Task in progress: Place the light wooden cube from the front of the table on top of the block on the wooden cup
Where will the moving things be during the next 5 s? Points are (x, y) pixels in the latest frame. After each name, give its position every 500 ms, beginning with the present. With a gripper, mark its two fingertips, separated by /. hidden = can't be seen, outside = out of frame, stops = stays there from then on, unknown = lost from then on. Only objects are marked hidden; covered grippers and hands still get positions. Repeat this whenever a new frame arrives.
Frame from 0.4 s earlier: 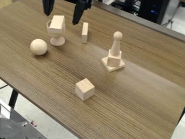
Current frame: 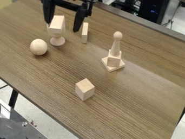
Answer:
light wooden cube: (85, 89) (85, 89) (85, 89) (85, 89) (85, 89) (84, 86) (81, 70) (77, 54) (74, 38) (64, 21) (60, 16)
black robot gripper: (48, 23)/(75, 32) (54, 44)/(82, 49) (60, 66)/(89, 67) (68, 80)/(96, 77) (75, 90)/(101, 84) (74, 90)/(99, 85) (71, 73)/(94, 70) (68, 57)/(88, 55) (64, 41)/(83, 41) (56, 23)/(73, 24) (52, 18)/(69, 19)

